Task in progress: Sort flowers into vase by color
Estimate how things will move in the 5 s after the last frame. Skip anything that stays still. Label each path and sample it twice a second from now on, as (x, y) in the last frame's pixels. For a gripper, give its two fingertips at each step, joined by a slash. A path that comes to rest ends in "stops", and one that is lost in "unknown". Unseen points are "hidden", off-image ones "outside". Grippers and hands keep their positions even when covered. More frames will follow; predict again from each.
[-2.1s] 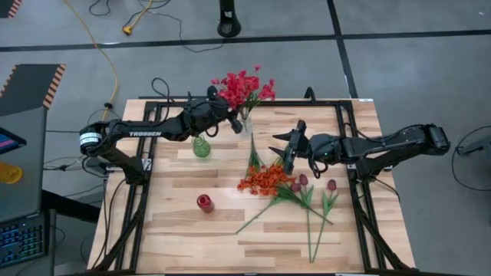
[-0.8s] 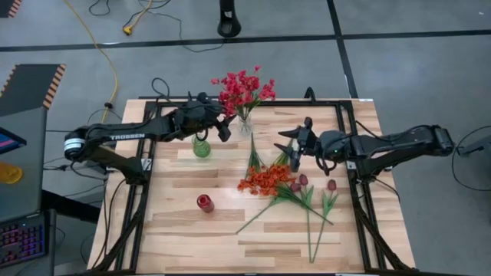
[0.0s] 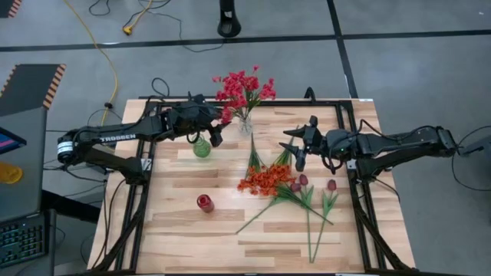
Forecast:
robot's left gripper: (225, 111)/(230, 121) (236, 108)/(240, 120) (238, 112)/(242, 123) (230, 110)/(234, 121) (222, 112)/(226, 123) (219, 125)/(221, 137) (225, 148)/(227, 160) stops
robot's right gripper: (279, 143)/(283, 132) (280, 143)/(284, 133) (280, 143)/(284, 133) (280, 144)/(284, 133) (280, 145)/(284, 134) (284, 160)/(287, 151) (285, 187)/(286, 178) (292, 204)/(294, 195) (299, 207)/(301, 199) (300, 205)/(302, 201) (300, 203)/(300, 202)

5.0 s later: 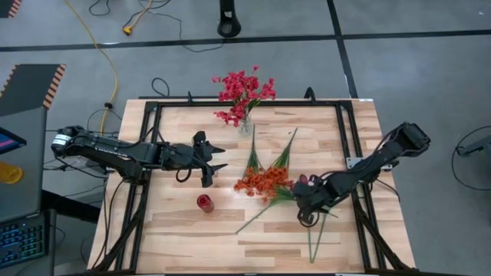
orange flower bunch: (288, 192) (285, 178) (282, 163) (279, 149) (262, 146) (249, 146) (241, 148) (235, 149) (231, 149) (228, 148) (206, 136)
robot's left gripper: (225, 152)/(227, 164) (225, 152)/(227, 164) (227, 152)/(229, 164) (239, 147)/(242, 160) (249, 148)/(251, 162) (251, 148)/(253, 162) (251, 149)/(253, 163) (251, 151)/(253, 160) (252, 155)/(252, 156) (250, 154)/(250, 155) (228, 142)/(228, 142)
robot's right gripper: (300, 203)/(300, 202) (299, 198)/(299, 196) (290, 178)/(290, 177) (283, 159)/(283, 157) (266, 156)/(266, 154) (252, 158)/(253, 157) (240, 160)/(240, 158) (238, 161)/(238, 159) (237, 160)/(238, 158) (238, 163)/(241, 153) (251, 164)/(253, 154)

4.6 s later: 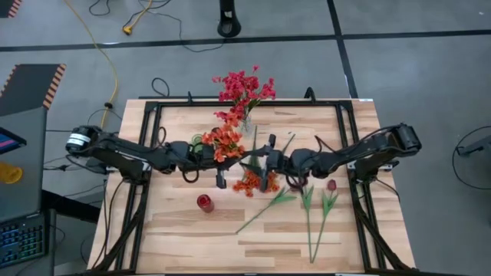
orange flower bunch: (227, 147) (200, 134) (173, 120) (181, 118) (189, 117) stops
robot's left gripper: (247, 153)/(247, 154) (221, 138)/(222, 139) (192, 122)/(193, 122) (195, 116)/(196, 116) (203, 119)/(203, 120) (201, 118)/(204, 120) (196, 114)/(203, 121) (191, 119)/(198, 127) (191, 128)/(197, 137) (189, 137)/(193, 147) (197, 155)/(197, 165)
robot's right gripper: (241, 163)/(243, 152) (252, 165)/(254, 154) (252, 164)/(254, 154) (252, 161)/(254, 150) (254, 162)/(256, 151) (254, 162)/(256, 151) (255, 161)/(257, 152) (261, 160)/(264, 150) (262, 160)/(265, 150) (267, 160)/(270, 150) (280, 159)/(282, 149)

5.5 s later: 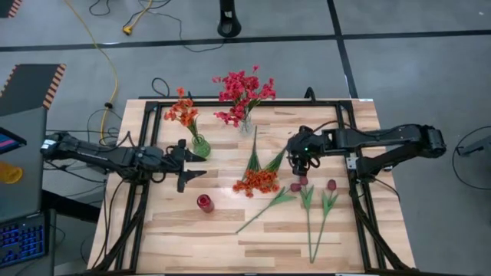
dark red tulip: (273, 204) (273, 204) (273, 204) (273, 204) (270, 205) (264, 206) (261, 204) stops
dark red tulip: (308, 210) (308, 210) (308, 210) (308, 210) (308, 209) (308, 206) (300, 195) (277, 174) (259, 173) (250, 173) (249, 173)
dark red tulip: (325, 214) (325, 214) (325, 214) (325, 214) (330, 214) (337, 215) stops
robot's left gripper: (206, 160)/(206, 171) (211, 163)/(212, 174) (211, 164)/(212, 174) (211, 164)/(212, 174) (211, 164)/(212, 174) (211, 163)/(212, 174) (213, 161)/(213, 172) (219, 159)/(219, 170) (238, 160)/(238, 172) (254, 165)/(255, 177) (254, 170)/(254, 173)
robot's right gripper: (287, 159)/(289, 150) (302, 183)/(307, 177) (308, 202)/(314, 196) (305, 209)/(311, 204) (307, 211)/(311, 208) (309, 209)/(310, 209) (302, 196)/(302, 196) (274, 178)/(274, 177) (254, 173)/(255, 172) (247, 174)/(247, 173) (247, 174)/(247, 173)

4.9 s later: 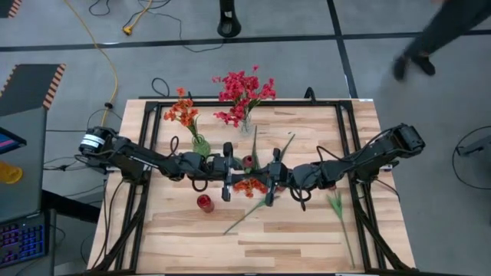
dark red tulip: (249, 173) (249, 172) (228, 179) (196, 184) (192, 184) (195, 186) (202, 192) (205, 195) (208, 199) stops
robot's left gripper: (254, 169)/(255, 174) (254, 171)/(254, 172) (236, 180)/(236, 181) (206, 187)/(206, 187) (198, 187)/(198, 187) (203, 189)/(203, 189) (208, 193)/(208, 193) (209, 190)/(207, 197) (196, 180)/(193, 191) (191, 171)/(189, 181) (194, 166)/(194, 175)
robot's right gripper: (247, 174)/(247, 173) (246, 176)/(248, 170) (252, 176)/(255, 165) (253, 176)/(255, 164) (253, 176)/(255, 165) (253, 176)/(255, 165) (253, 176)/(255, 165) (253, 176)/(255, 165) (253, 176)/(255, 164) (258, 165)/(261, 154) (281, 154)/(282, 145)

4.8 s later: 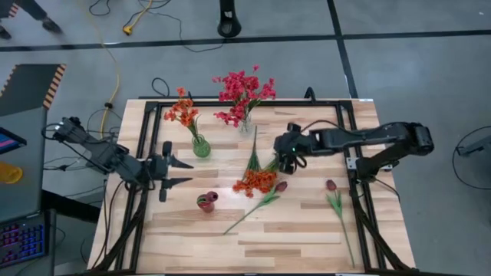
orange flower bunch: (271, 169) (271, 169) (271, 169) (267, 168) (261, 164) (264, 164) (270, 164) (277, 165) (283, 155) (289, 142) (295, 130)
orange flower bunch: (251, 169) (251, 169) (251, 169) (249, 163) (245, 153) (246, 152) (249, 154) (253, 156) (254, 157) stops
robot's right gripper: (274, 155)/(276, 145) (282, 158)/(281, 149) (283, 163)/(281, 154) (285, 161)/(284, 156) (286, 159)/(286, 159) (288, 159)/(288, 159) (292, 162)/(292, 162) (300, 159)/(300, 159) (311, 152)/(311, 152) (322, 147)/(322, 147) (321, 139)/(321, 139)

